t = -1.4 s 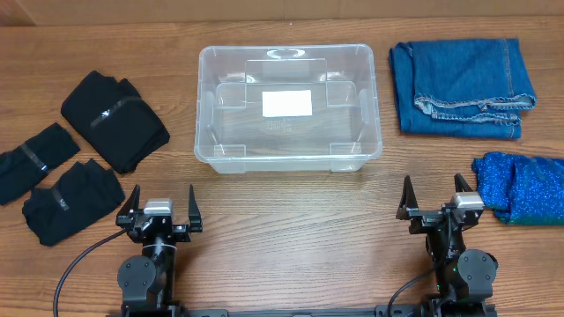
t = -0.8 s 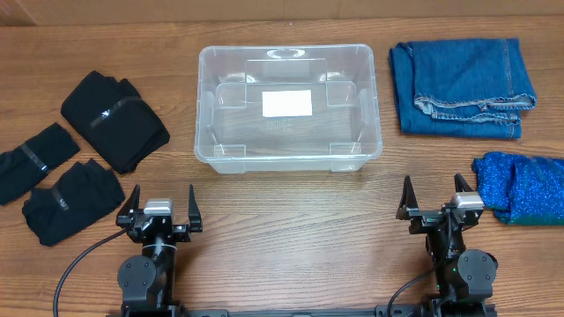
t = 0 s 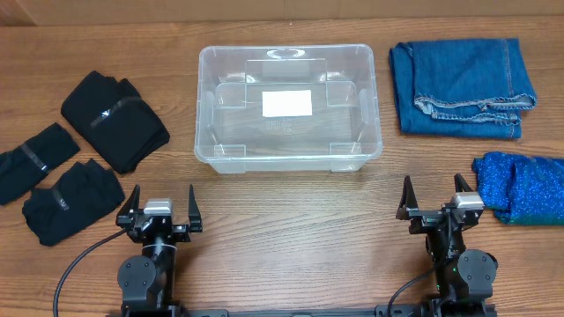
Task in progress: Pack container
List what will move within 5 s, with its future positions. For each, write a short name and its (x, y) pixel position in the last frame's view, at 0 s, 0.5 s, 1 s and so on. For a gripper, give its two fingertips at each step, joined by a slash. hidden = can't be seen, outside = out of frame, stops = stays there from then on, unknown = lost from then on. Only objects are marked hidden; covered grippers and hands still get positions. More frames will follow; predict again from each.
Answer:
clear plastic bin: (288, 108) (288, 108) (288, 108) (288, 108) (288, 108) (288, 108) (288, 108) (288, 108) (288, 108) (288, 108) (273, 112)
folded blue jeans: (461, 87) (461, 87) (461, 87) (461, 87) (461, 87) (461, 87) (461, 87) (461, 86) (457, 90) (452, 92) (430, 70)
robot's right gripper: (408, 179)/(456, 176) (400, 181)/(445, 177) (414, 120)/(461, 126) (414, 91)/(447, 113) (450, 99)/(463, 137) (440, 107)/(452, 142) (436, 100)/(448, 134) (441, 110)/(447, 122) (446, 114)/(455, 124) (468, 72)/(478, 83) (458, 34)/(470, 43)

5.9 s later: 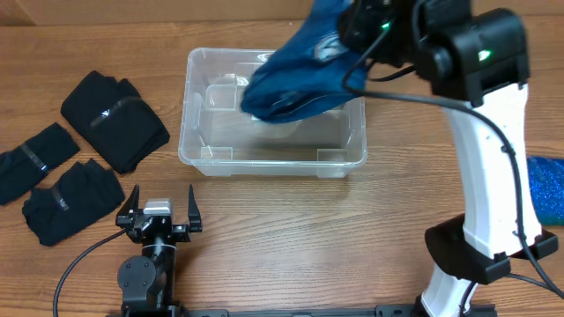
clear plastic bin: (273, 112) (273, 112) (275, 110) (277, 102) (279, 92) (279, 83) stops
folded blue jeans: (314, 65) (290, 65) (286, 66) (282, 66) (286, 69) (285, 65) (287, 70) (285, 81) (285, 85) stops
robot's right gripper: (337, 21)/(349, 27) (330, 32)/(337, 43) (282, 52)/(290, 61) (274, 49)/(280, 58) (274, 57)/(280, 65) (272, 57)/(278, 64) (268, 64)/(292, 84) (284, 73)/(314, 88) (280, 95)/(280, 95) (256, 120)/(256, 120) (254, 129)/(254, 129)

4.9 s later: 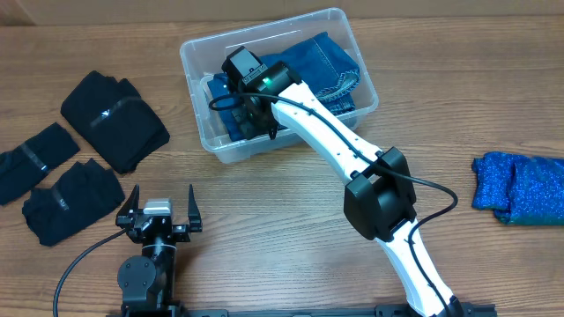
clear plastic bin: (279, 85) (279, 85) (279, 85) (279, 85) (281, 88) (282, 90) (282, 90) (282, 90) (282, 90) (284, 93) (286, 96)
folded blue jeans: (284, 89) (284, 89) (284, 89) (284, 89) (286, 92) (287, 94) (287, 94) (287, 94) (287, 94) (290, 97) (293, 101)
robot's right gripper: (254, 129)/(254, 129) (286, 91)/(287, 91) (365, 84)/(365, 84) (365, 99)/(365, 99) (362, 121)/(362, 121) (363, 118)/(363, 118) (364, 138)/(364, 138) (367, 121)/(367, 121) (363, 104)/(363, 104) (362, 120)/(362, 120) (369, 139)/(369, 139)

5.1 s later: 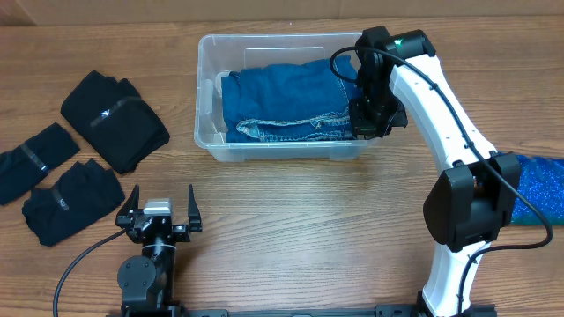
sparkly blue cloth: (522, 188) (522, 188) (522, 188) (522, 188) (522, 188) (523, 188) (523, 186) (513, 170) (467, 110) (378, 73) (335, 78)
robot's right gripper: (368, 139)/(368, 139) (361, 94)/(404, 96) (521, 94)/outside outside (533, 183)/(541, 228) (531, 200)/(536, 240) (530, 201)/(532, 212) (519, 197)/(520, 200) (494, 105)/(497, 107) (368, 81)/(370, 79) (348, 79)/(349, 78)

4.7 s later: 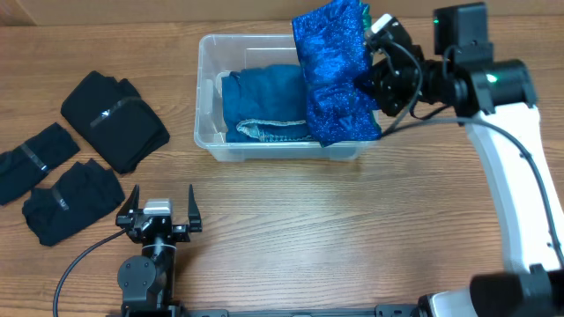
sparkly blue cloth: (337, 72) (334, 81) (331, 94) stops
robot's left gripper: (138, 187)/(188, 186) (138, 187)/(188, 186) (138, 187)/(188, 186) (138, 187)/(188, 186) (138, 187)/(188, 186) (138, 187)/(188, 186) (138, 187)/(188, 186) (138, 187)/(188, 186) (138, 187)/(188, 186) (145, 182)/(196, 188) (156, 117)/(206, 129)
robot's right gripper: (357, 81)/(359, 79) (349, 81)/(351, 80) (341, 85)/(362, 73) (357, 78)/(357, 78) (350, 111)/(350, 111) (355, 58)/(356, 58) (343, 86)/(343, 86) (369, 52)/(377, 51) (474, 46)/(515, 69) (506, 54)/(545, 81) (506, 53)/(545, 81)

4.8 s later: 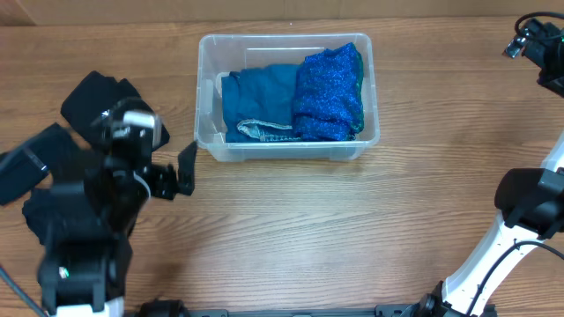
large folded black garment: (115, 121) (115, 121) (115, 121) (115, 121) (115, 120) (124, 114) (170, 96) (236, 71) (303, 46) (292, 69) (293, 72)
robot's left gripper: (139, 132)/(193, 143) (105, 140)/(139, 116) (92, 140)/(108, 115) (90, 159)/(107, 129) (93, 153)/(108, 128) (109, 122)/(109, 121) (95, 81)/(95, 81) outside (291, 16)/(292, 16) (281, 50)/(283, 49) (279, 65)/(291, 59)

